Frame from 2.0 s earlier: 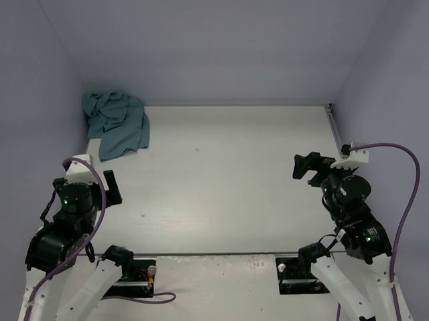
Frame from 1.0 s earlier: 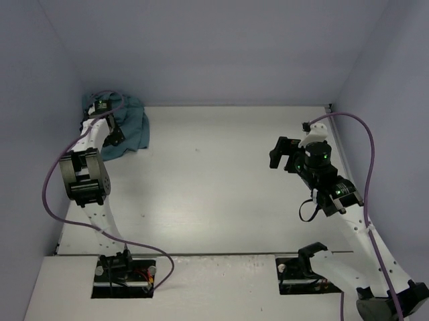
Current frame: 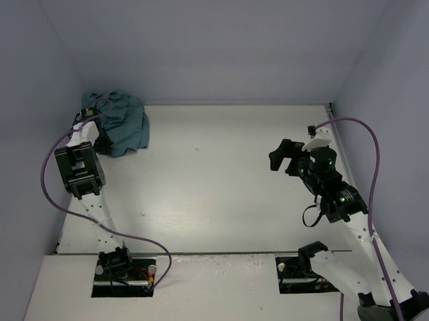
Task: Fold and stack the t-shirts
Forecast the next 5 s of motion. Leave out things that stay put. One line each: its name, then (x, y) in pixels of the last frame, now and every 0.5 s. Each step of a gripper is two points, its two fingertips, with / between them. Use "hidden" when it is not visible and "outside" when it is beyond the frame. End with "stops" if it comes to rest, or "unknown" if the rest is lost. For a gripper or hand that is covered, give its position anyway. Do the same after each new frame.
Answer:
teal t-shirt: (119, 123) (160, 134) (202, 161) (228, 178) (217, 173) (205, 168) (203, 160) (203, 157) stops
robot's left gripper: (109, 155)/(110, 154) (231, 132)/(233, 132) (216, 146)/(234, 143) (188, 171)/(205, 169) (192, 173)/(203, 172) (182, 162)/(183, 162) (164, 155)/(181, 152) (168, 186)/(185, 182) (172, 192)/(186, 188) (171, 200)/(184, 196) (171, 200)/(185, 197)
robot's right gripper: (270, 154)/(296, 157) (280, 147)/(308, 149) (290, 149)/(320, 151) (274, 160)/(298, 167) (272, 180)/(290, 188) (280, 164)/(282, 165) (267, 125)/(285, 129) (247, 161)/(262, 162) (242, 166)/(258, 167) stops

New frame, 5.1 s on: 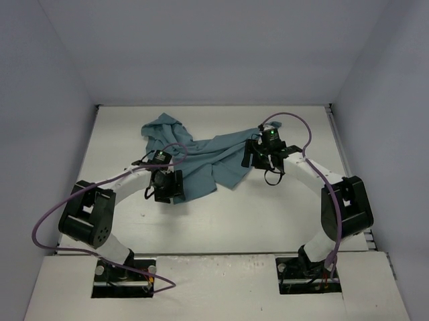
teal t-shirt: (203, 156) (203, 156) (204, 156) (206, 154) (208, 152) (208, 153) (208, 153) (211, 134) (212, 106) (205, 86) (210, 110)
robot's left gripper: (170, 201)/(184, 198) (170, 202)/(179, 200) (173, 201)/(174, 201) (171, 170)/(172, 170) (167, 172)/(169, 171) (166, 172)/(167, 172) (165, 173)/(167, 172) (152, 150)/(154, 150) (107, 47)/(108, 46) (71, 19)/(73, 19) (75, 17)/(77, 17)
robot's right gripper: (242, 164)/(258, 166) (242, 164)/(258, 166) (253, 144)/(268, 147) (268, 120)/(281, 125) (267, 121)/(279, 128) (268, 120)/(279, 127) (273, 123)/(274, 124) (275, 113)/(276, 113) (309, 13)/(311, 13) (367, 13)/(369, 13) (362, 16)/(365, 16)

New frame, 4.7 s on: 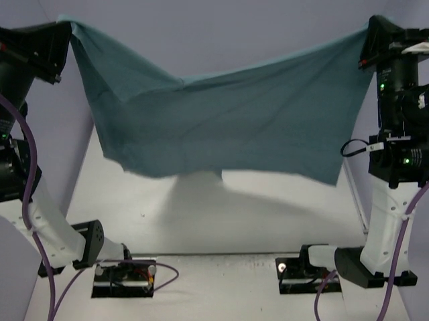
teal t-shirt: (214, 110) (207, 110) (206, 103) (217, 118) (216, 148) (206, 163) (209, 170) (207, 165) (208, 165) (209, 164) (212, 164)
robot's left gripper: (68, 19)/(70, 19) (83, 17)/(85, 16) (67, 11)/(70, 11) (59, 23)/(62, 24) (68, 11)/(71, 11) (139, 74)/(141, 74) (146, 98)/(148, 97) (133, 102)/(151, 96) (165, 150)/(182, 149) (166, 148)/(182, 146) (164, 143)/(180, 140)
robot's right gripper: (375, 15)/(378, 15) (346, 16)/(349, 16) (366, 10)/(369, 10) (401, 44)/(405, 44) (371, 39)/(374, 39) (301, 93)/(302, 93) (276, 105)/(278, 106) (279, 107)/(295, 112) (291, 162)/(303, 169) (297, 176)/(299, 177) (314, 174)/(320, 178)

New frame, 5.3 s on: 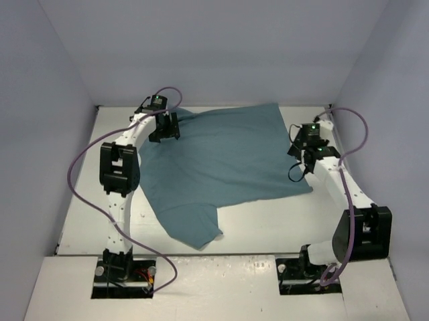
teal t-shirt: (214, 164) (213, 159) (212, 154) (211, 149) stops
robot's left gripper: (161, 141)/(178, 138) (158, 160)/(174, 158) (155, 141)/(170, 139) (142, 141)/(161, 136) (158, 206)/(171, 201) (164, 214)/(177, 208) (168, 205)/(170, 205) (170, 183)/(186, 180) (158, 208)/(175, 206) (157, 202)/(172, 200) (170, 202)/(177, 201)
robot's right gripper: (295, 151)/(308, 157) (263, 158)/(275, 160) (257, 142)/(268, 143) (255, 139)/(269, 141) (233, 182)/(246, 181) (224, 194)/(237, 192) (223, 196)/(236, 194) (222, 193)/(236, 191) (216, 197)/(228, 194) (207, 210)/(216, 205) (207, 207)/(215, 204)

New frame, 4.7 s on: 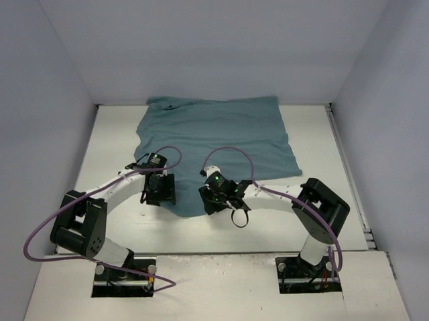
teal t-shirt: (212, 148) (212, 148) (211, 150) (211, 150) (211, 150) (211, 151) (211, 152) (212, 155) (212, 160) (211, 160) (210, 154)
robot's left gripper: (161, 204)/(174, 202) (172, 204)/(178, 203) (150, 198)/(162, 191) (146, 189)/(156, 183) (149, 188)/(155, 184) (150, 187)/(152, 186) (150, 188)/(151, 188) (149, 189)/(150, 188) (145, 196)/(147, 196) (140, 174)/(141, 173) (142, 169)/(144, 168)
robot's right gripper: (205, 210)/(215, 206) (214, 198)/(221, 195) (259, 166)/(268, 168) (299, 167)/(307, 173) (297, 168)/(304, 174) (295, 171)/(302, 176) (295, 168)/(301, 173) (298, 176)/(300, 177) (303, 186)/(304, 187) (305, 172)/(306, 173) (301, 160)/(303, 161)

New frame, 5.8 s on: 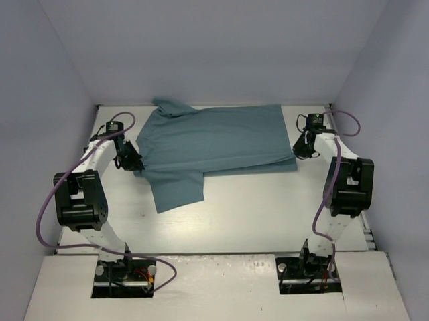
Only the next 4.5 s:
robot's left gripper: (141, 168)/(142, 168) (142, 168)/(143, 167) (126, 152)/(139, 143) (151, 206)/(166, 200) (153, 212)/(166, 206) (154, 211)/(164, 207) (162, 207)/(163, 207) (158, 159)/(159, 158) (162, 138)/(163, 138) (163, 127)/(165, 127)
robot's right gripper: (296, 153)/(297, 154) (292, 154)/(294, 155) (291, 137)/(299, 141) (246, 161)/(255, 162) (202, 194)/(211, 191) (196, 198)/(204, 195) (200, 196)/(202, 195) (197, 156)/(198, 155) (198, 138)/(199, 138) (195, 131)/(196, 130)

